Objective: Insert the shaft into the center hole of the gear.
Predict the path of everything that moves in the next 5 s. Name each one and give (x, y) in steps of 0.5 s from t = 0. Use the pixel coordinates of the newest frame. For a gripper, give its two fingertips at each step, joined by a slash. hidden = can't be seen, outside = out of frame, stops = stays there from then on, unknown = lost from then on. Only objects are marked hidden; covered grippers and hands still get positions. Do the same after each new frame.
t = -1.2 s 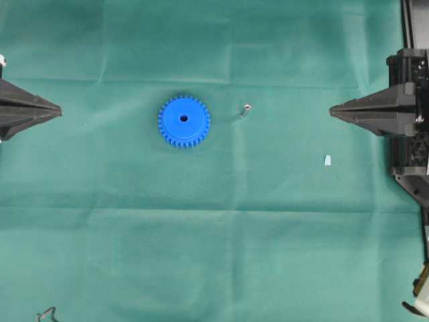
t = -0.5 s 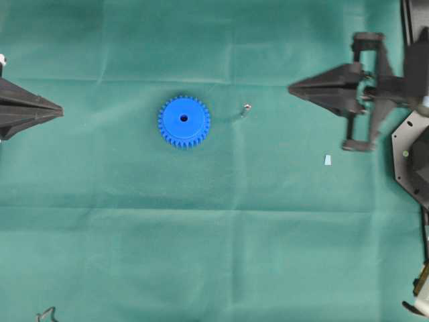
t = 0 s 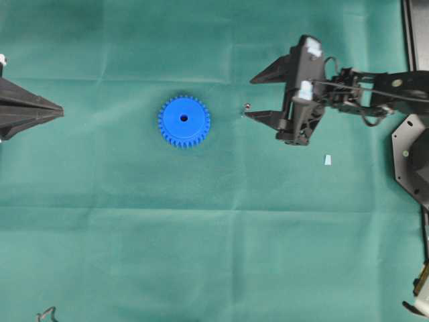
small metal shaft: (245, 111) (245, 111) (246, 109) (244, 101) (245, 95) (216, 98) (187, 104) (185, 109) (182, 111) (182, 105) (181, 111)
robot's right gripper: (243, 114)/(252, 78) (240, 116)/(250, 86) (243, 109)/(245, 101) (240, 106)/(242, 98) (247, 96)/(249, 87) (221, 99)/(223, 90) (183, 102)/(185, 93) (181, 109)/(183, 101) (179, 111)/(182, 103) (175, 107)/(177, 98) (174, 113)/(176, 105)

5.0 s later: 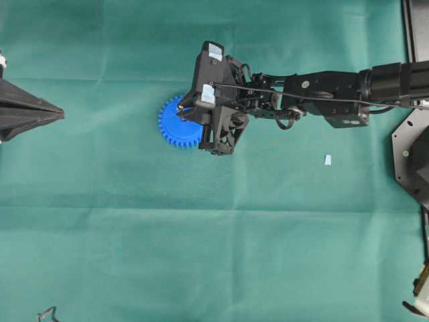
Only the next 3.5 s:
robot's right gripper: (174, 113)/(176, 105) (177, 118)/(179, 110) (177, 120)/(179, 112) (175, 134)/(184, 103) (179, 120)/(188, 78) (223, 114)/(231, 69) (263, 118)/(269, 73) (266, 119)/(272, 75)

